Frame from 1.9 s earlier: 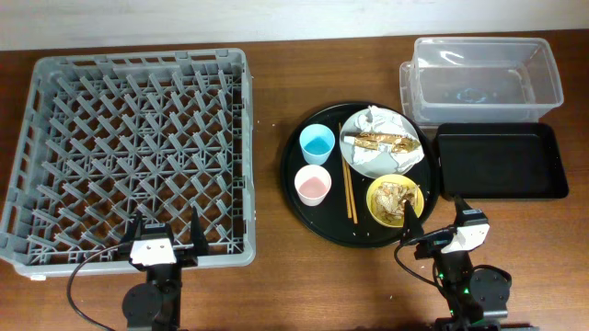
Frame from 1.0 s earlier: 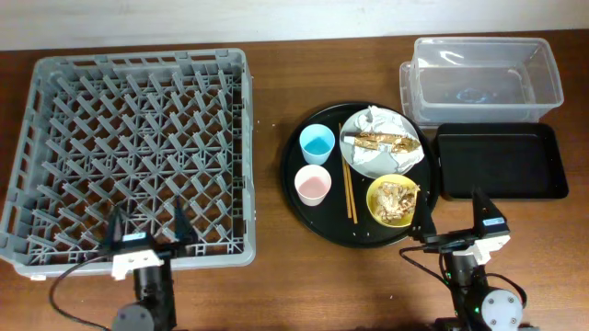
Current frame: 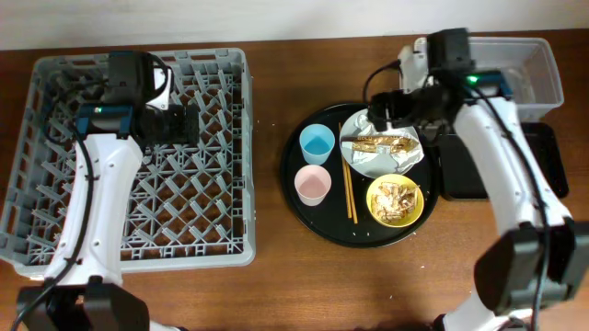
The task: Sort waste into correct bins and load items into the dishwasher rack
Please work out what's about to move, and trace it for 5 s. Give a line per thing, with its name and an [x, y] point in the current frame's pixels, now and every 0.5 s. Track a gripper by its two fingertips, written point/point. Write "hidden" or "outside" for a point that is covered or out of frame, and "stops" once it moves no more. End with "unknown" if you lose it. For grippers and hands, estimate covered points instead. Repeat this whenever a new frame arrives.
gold foil wrapper: [381, 143] [382, 145] [407, 95] [436, 86] [454, 81] stops
crumpled white napkin: [387, 140] [387, 142] [405, 87] [450, 91] [477, 94] stops
yellow bowl: [395, 200] [395, 200] [395, 200] [395, 200] [395, 200] [397, 202] [424, 186] [470, 149] [469, 151] [421, 181] [398, 197]
food scraps: [396, 200] [396, 200] [396, 200] [396, 200] [396, 200] [398, 202] [428, 188] [477, 165] [491, 172] stops
wooden chopstick: [345, 170] [345, 170] [330, 171] stops
wooden chopstick: [350, 176] [350, 176] [336, 177] stops
robot's right gripper: [370, 114]/[411, 108] [356, 148]/[393, 136] [391, 79]/[391, 79] [466, 43]/[498, 70] [384, 149]/[423, 153] [363, 206]/[382, 205] [376, 203]/[376, 203] [480, 127]/[481, 127] [499, 132]/[499, 132] [411, 173]/[411, 173] [359, 210]/[362, 210]

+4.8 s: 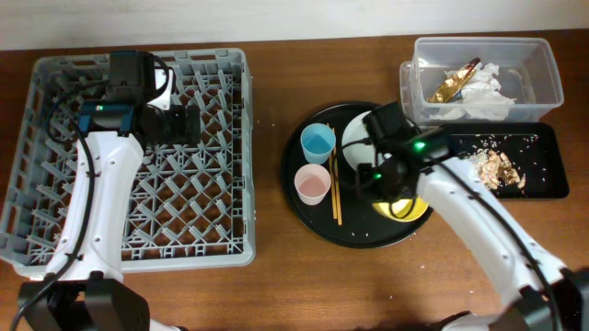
yellow bowl: [400, 195] [395, 200] [389, 204] [385, 208] stops
pink cup: [313, 185] [313, 185] [313, 185] [313, 185] [314, 186] [307, 155] [277, 110] [256, 115] [236, 120] [225, 172] [225, 204]
robot's left gripper: [144, 128]/[193, 128] [144, 128]/[193, 128] [174, 128]/[218, 127] [281, 168]/[301, 163] [228, 141]/[248, 132] [243, 129]/[275, 113] [290, 107]/[287, 103] [291, 111]/[288, 105] [279, 99]/[278, 97] [192, 205]/[224, 202] [198, 179]/[244, 173]
robot's right gripper: [371, 192]/[371, 192] [337, 169]/[359, 169] [358, 144]/[403, 152] [377, 139]/[417, 148] [327, 176]/[349, 179] [346, 138]/[346, 138] [288, 105]/[288, 104] [296, 92]/[296, 92] [317, 95]/[326, 92] [366, 115]/[391, 128] [372, 123]/[400, 132]

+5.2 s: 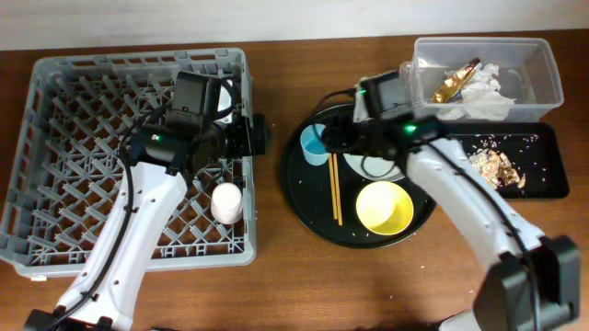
yellow bowl: [385, 208] [385, 208] [385, 208] [385, 208] [385, 208] [385, 208] [385, 208] [296, 151] [206, 95] [187, 78] [194, 76]
blue cup: [317, 144] [309, 120] [288, 106] [266, 114] [245, 138] [223, 162] stops
robot's left gripper: [222, 139]/[266, 133] [231, 134]/[273, 127] [271, 106]/[281, 112] [270, 106]/[276, 111] [181, 136]/[213, 133] [201, 150]/[241, 146] [340, 187]/[368, 201] [347, 174]/[347, 174] [172, 82]/[172, 82] [173, 88]/[173, 88] [185, 86]/[185, 86]
robot's right gripper: [326, 135]/[356, 138] [340, 138]/[340, 138] [300, 99]/[300, 99] [289, 105]/[296, 102] [348, 105]/[375, 120] [352, 114]/[381, 129] [488, 89]/[519, 120] [491, 94]/[523, 126] stops

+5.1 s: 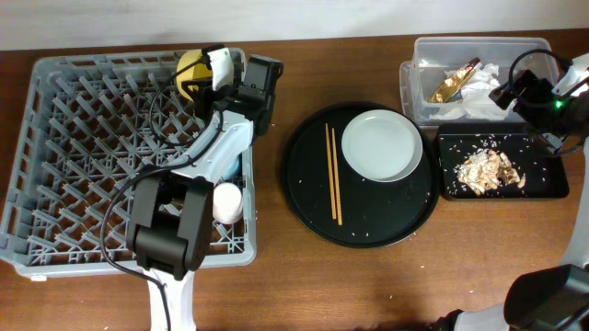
yellow bowl: [196, 75] [204, 70] [208, 76] [223, 110] stops
pale grey plate: [382, 145] [382, 145] [382, 145] [382, 145] [382, 145] [384, 149] [344, 118] [251, 68] [175, 76] [172, 107] hidden
robot's left gripper: [186, 86]/[186, 86] [193, 82]/[193, 82] [195, 85]/[195, 85] [243, 89]/[276, 96] [344, 131]/[368, 136] [343, 138]/[364, 143] [346, 123]/[346, 123] [170, 78]/[170, 78] [128, 49]/[128, 49] [153, 77]/[155, 78] [228, 102]/[263, 110]

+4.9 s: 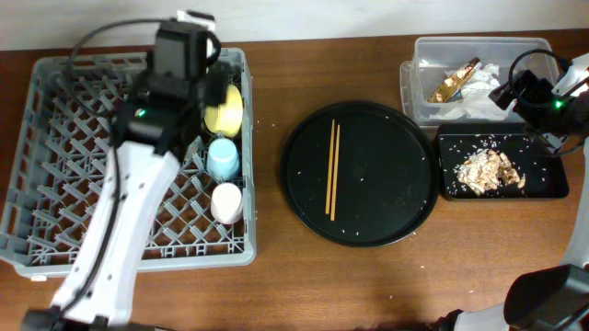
wooden chopstick: [330, 166] [330, 166] [327, 165] [327, 165] [325, 165] [237, 151] [187, 177] [190, 191] [195, 195] stops
wooden chopstick: [335, 173] [335, 173] [333, 172] [332, 172] [373, 174] [383, 175] [384, 175] [384, 175] [384, 175] [368, 157] [279, 112]
robot's left gripper: [168, 64]/[212, 71] [311, 167]/[332, 172] [324, 168]/[338, 172] [306, 154]/[335, 167] [315, 159]/[331, 164] [280, 90]/[280, 90] [176, 174]/[176, 174] [235, 106]/[258, 106] [379, 173]/[395, 184] [379, 180]/[380, 181] [263, 74]/[263, 74]

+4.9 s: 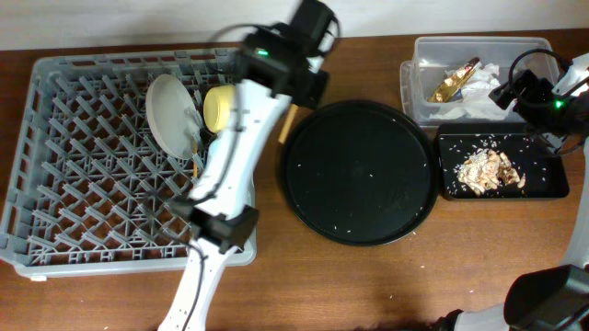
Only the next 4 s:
wooden chopstick: [300, 94] [195, 187] [194, 193] stops
robot's left gripper: [305, 93]/[305, 93] [195, 168]/[195, 168] [182, 165]/[218, 165] [124, 164]/[185, 169] [137, 211]/[190, 212] stops
robot's right gripper: [491, 94]/[524, 126] [491, 95]/[524, 126] [491, 94]/[524, 125] [492, 94]/[525, 126] [492, 94]/[525, 126] [492, 95]/[525, 126] [417, 168]/[467, 165] [402, 203]/[448, 198] [402, 203]/[448, 198]

